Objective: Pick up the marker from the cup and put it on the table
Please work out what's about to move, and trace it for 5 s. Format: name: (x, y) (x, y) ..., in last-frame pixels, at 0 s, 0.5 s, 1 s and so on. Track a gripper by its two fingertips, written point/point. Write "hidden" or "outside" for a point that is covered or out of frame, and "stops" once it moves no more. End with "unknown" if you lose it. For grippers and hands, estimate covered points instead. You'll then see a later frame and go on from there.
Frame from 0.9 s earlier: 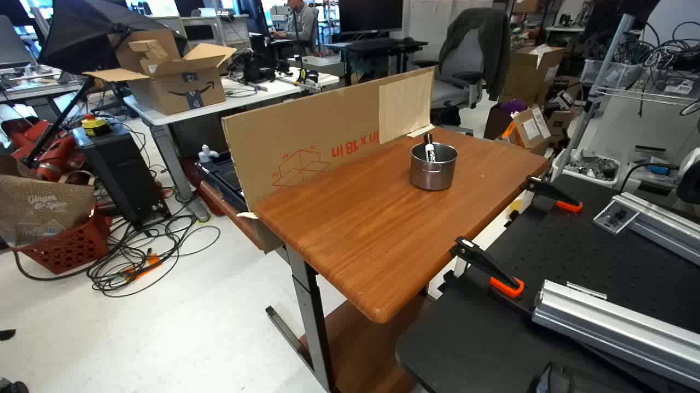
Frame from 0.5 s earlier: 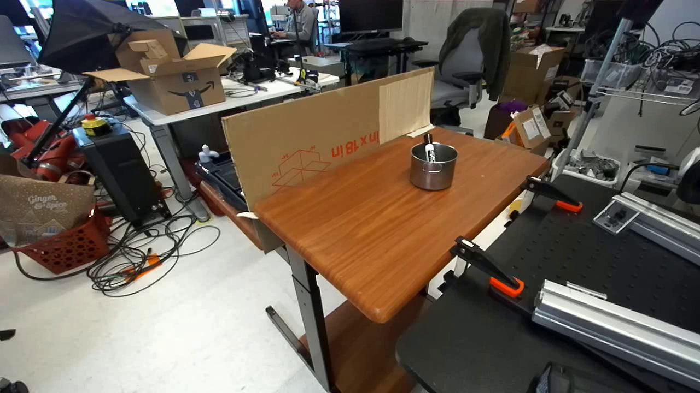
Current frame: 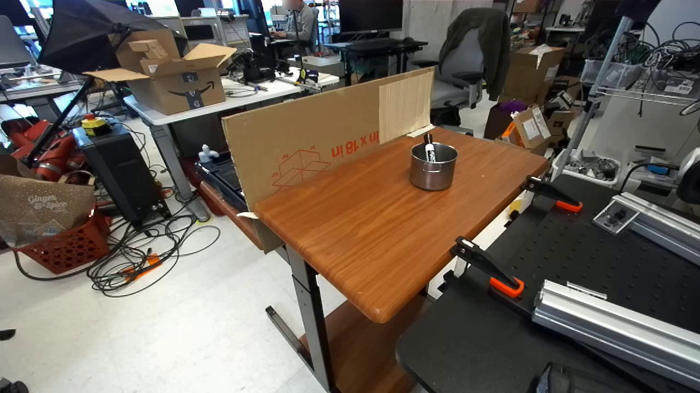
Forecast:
black and white marker: (431, 158) (431, 158) (431, 158) (431, 158) (431, 158) (431, 158) (431, 158) (431, 158) (431, 158) (426, 142) (412, 96)
gripper: (638, 19)/(626, 15) (615, 32)/(597, 25) (557, 56)/(526, 53) (509, 98)/(470, 99) (475, 111)/(435, 110) (458, 120)/(419, 117) (453, 131)/(414, 129) (442, 139)/(415, 138) (432, 141)/(424, 140) (428, 125)/(420, 125) (418, 73)/(409, 71)

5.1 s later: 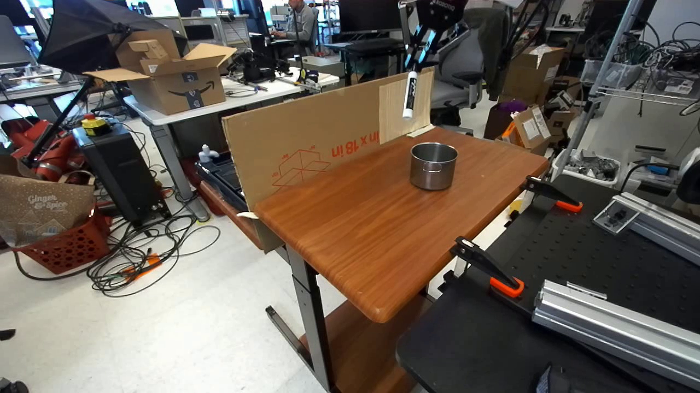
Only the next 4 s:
black and white marker: (410, 90) (404, 119) (395, 147) (377, 164) (359, 175) (350, 182) stops
gripper: (417, 70)/(408, 68) (414, 99)/(405, 96) (408, 129)/(399, 126) (386, 150)/(378, 146) (367, 162)/(360, 158) (368, 176)/(361, 173) (369, 176)/(355, 170) (381, 176)/(349, 162) (380, 174)/(346, 159)

